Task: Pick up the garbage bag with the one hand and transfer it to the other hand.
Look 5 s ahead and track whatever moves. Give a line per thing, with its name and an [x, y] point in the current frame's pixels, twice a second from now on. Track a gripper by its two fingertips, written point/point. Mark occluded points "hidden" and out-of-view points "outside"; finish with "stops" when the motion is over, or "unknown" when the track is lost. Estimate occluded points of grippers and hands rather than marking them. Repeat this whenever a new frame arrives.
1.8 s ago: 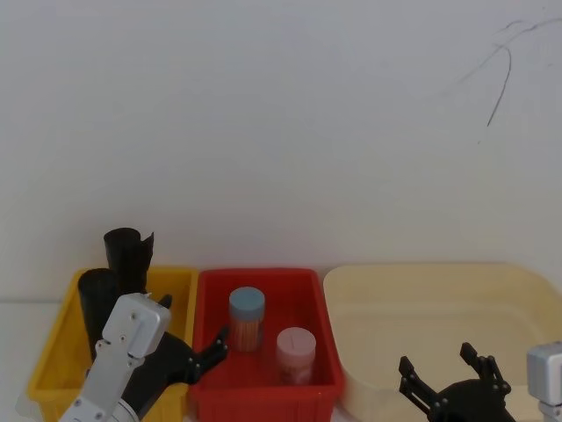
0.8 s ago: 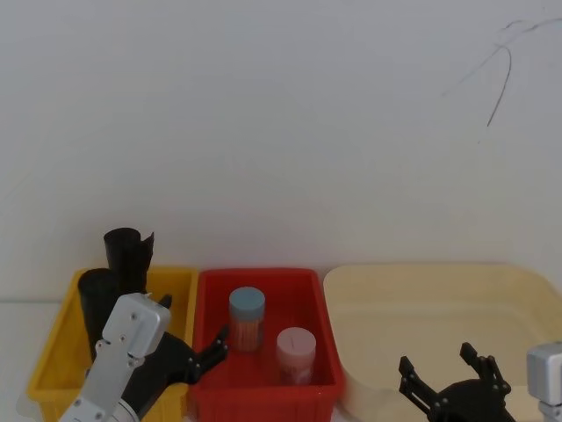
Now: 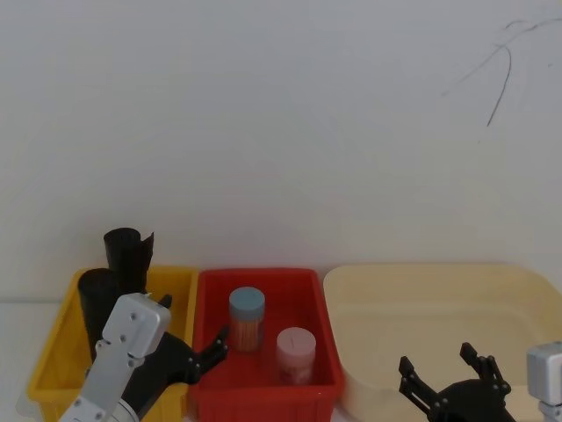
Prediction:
robot's left gripper: [178, 299]/[231, 331] [178, 299]/[231, 331] [178, 299]/[231, 331] [178, 299]/[231, 331] [178, 299]/[231, 331] [181, 308]/[235, 342] [154, 319]/[210, 350] [112, 315]/[170, 341] [100, 322]/[157, 346] [83, 324]/[142, 346] [78, 313]/[136, 335]

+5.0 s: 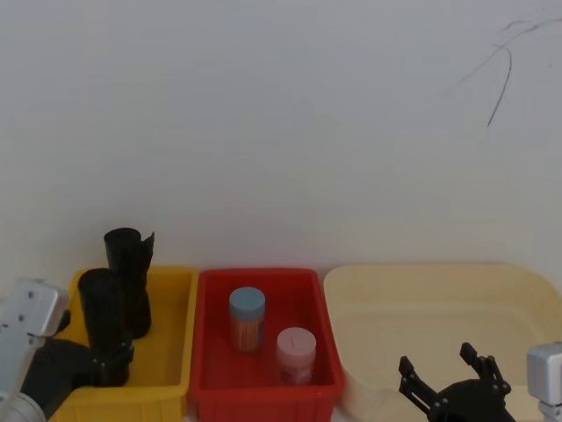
black garbage bag roll: [104, 328] [104, 328] [104, 327] [108, 327] [114, 328] [120, 328] [139, 289] [158, 251] [177, 212] [226, 196] [289, 208]
robot's left gripper: [78, 313]/[136, 335] [91, 308]/[148, 329] [72, 298]/[131, 317] [77, 297]/[135, 316] [102, 303]/[148, 320] [117, 309]/[144, 318] [122, 306]/[146, 315] [145, 258]/[168, 270] [181, 189]/[203, 205] [231, 176]/[250, 192] [297, 188]/[313, 205]
robot's right gripper: [404, 353]/[462, 338] [404, 353]/[462, 338] [404, 353]/[462, 338] [404, 353]/[463, 338] [404, 353]/[463, 338] [404, 353]/[462, 338] [404, 353]/[463, 338] [404, 353]/[463, 338] [404, 353]/[462, 338] [403, 352]/[462, 337] [396, 341]/[453, 321]

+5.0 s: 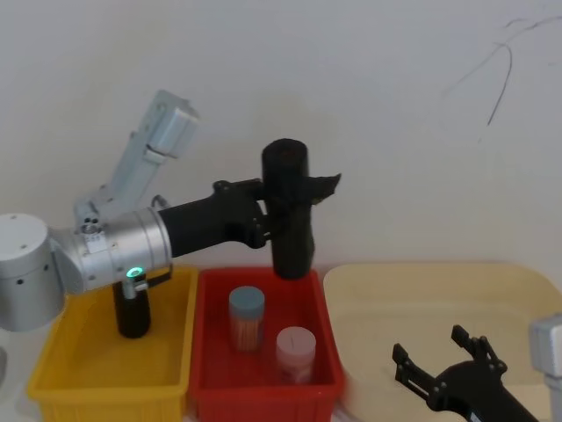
black garbage bag roll: [289, 208] [323, 221] [339, 232] [349, 238] [358, 241] [361, 245] [364, 249] [364, 252] [364, 252] [378, 256] [391, 259]
robot's left gripper: [297, 188]/[313, 205] [330, 201]/[344, 219] [346, 213]/[359, 231] [355, 218]/[368, 237] [364, 221]/[377, 240] [368, 224]/[380, 243] [371, 228]/[382, 247] [371, 230]/[383, 248] [371, 229]/[384, 250] [366, 221]/[389, 259] [345, 221]/[371, 261]
robot's right gripper: [396, 341]/[453, 321] [392, 312]/[447, 294] [380, 297]/[434, 280] [354, 302]/[407, 282] [340, 294]/[393, 272] [331, 285]/[384, 264] [326, 279]/[379, 259] [335, 272]/[368, 261] [336, 271]/[366, 261] [343, 268]/[373, 259] [359, 271]/[389, 264]

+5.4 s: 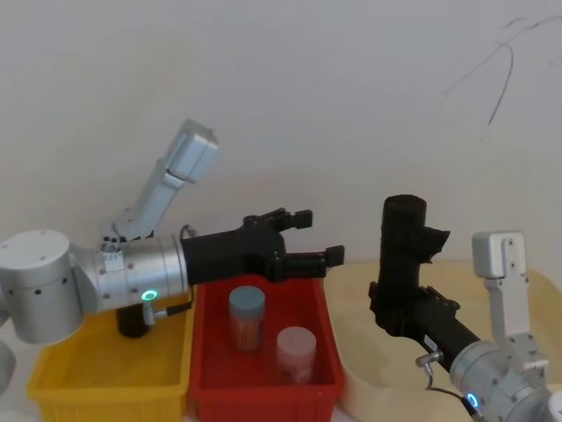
black garbage bag roll: [401, 262] [388, 298] [378, 326] stops
robot's left gripper: [315, 217]/[345, 254] [270, 207]/[306, 241] [252, 204]/[290, 237] [246, 203]/[285, 235] stops
robot's right gripper: [374, 278]/[404, 273] [383, 286]/[429, 281] [384, 290]/[436, 284] [359, 298]/[411, 287] [307, 322]/[357, 298] [283, 324]/[332, 299] [272, 329]/[319, 305] [268, 336]/[315, 313] [268, 343]/[314, 319] [272, 343]/[308, 324] [274, 342]/[304, 326]

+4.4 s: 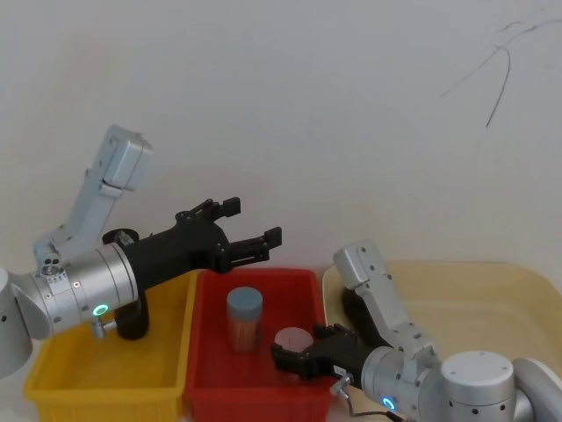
toothpick jar with pink lid: [294, 355] [296, 353] [297, 352] [335, 338] [373, 324] [411, 310] [435, 336] [454, 357] stops
robot's right gripper: [270, 343]/[310, 322] [274, 342]/[304, 326] [275, 338]/[306, 322] [288, 291]/[321, 278] [338, 264]/[372, 255] [396, 286]/[431, 280] [409, 297]/[460, 290] [411, 294]/[464, 287] [390, 305]/[444, 294] [377, 319]/[431, 306] [373, 323]/[428, 310]

